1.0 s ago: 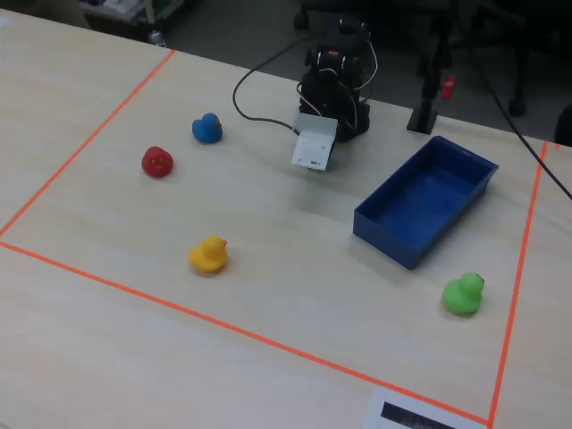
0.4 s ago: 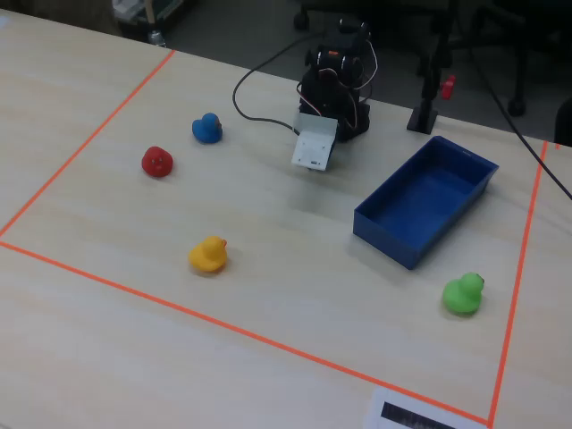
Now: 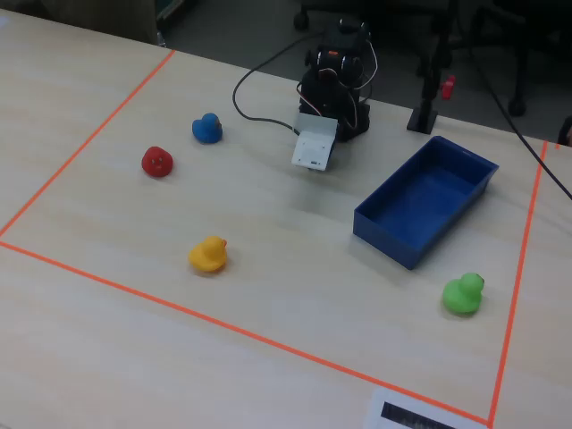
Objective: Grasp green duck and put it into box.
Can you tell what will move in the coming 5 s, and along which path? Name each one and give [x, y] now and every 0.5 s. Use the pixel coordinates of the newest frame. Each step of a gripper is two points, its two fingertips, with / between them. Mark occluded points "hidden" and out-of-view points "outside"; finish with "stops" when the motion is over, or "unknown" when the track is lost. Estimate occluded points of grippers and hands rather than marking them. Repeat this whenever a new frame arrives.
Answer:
gripper: [312, 169]/[312, 169] [312, 169]/[312, 169] [312, 169]/[312, 169] [312, 169]/[312, 169] [312, 169]/[312, 169] [289, 160]/[303, 165] [368, 176]/[398, 179] [430, 210]/[479, 208] [446, 244]/[497, 240] [450, 272]/[500, 268] [463, 286]/[511, 280]

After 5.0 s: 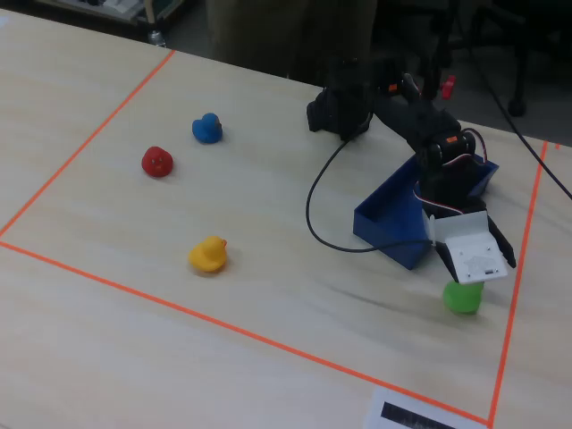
green rubber duck: [463, 294] [463, 294] [461, 294] [422, 230] [404, 195] [421, 203] stops
gripper: [463, 286]/[511, 280] [462, 293]/[507, 288] [464, 293]/[473, 292] [418, 192]/[428, 191] [401, 196]/[408, 198] [421, 194]/[437, 196] [398, 202]/[408, 203] [315, 163]/[315, 163] [310, 176]/[310, 176] [318, 175]/[318, 175] [319, 172]/[319, 172]

